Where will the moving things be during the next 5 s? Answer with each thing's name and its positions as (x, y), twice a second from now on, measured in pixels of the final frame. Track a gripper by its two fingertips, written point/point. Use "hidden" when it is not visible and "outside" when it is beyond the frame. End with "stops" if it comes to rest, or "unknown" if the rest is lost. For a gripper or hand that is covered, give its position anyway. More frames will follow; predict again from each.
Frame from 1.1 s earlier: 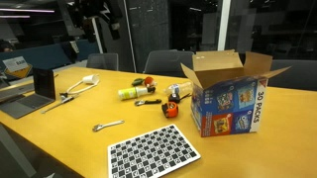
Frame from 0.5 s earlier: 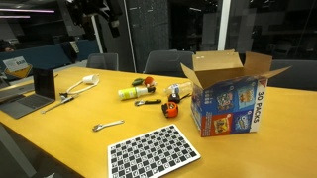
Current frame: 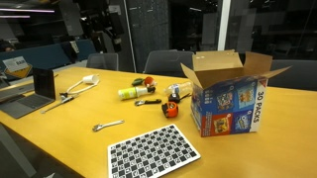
gripper: (119, 51)/(102, 52) (117, 68)/(107, 64) (112, 73)/(108, 67) (114, 80)/(113, 74) (119, 90)/(120, 84) (124, 87)/(126, 82) (125, 88)/(127, 83) (126, 95)/(127, 89) (126, 98)/(127, 93) (127, 98)/(127, 95) (130, 96)/(130, 95)

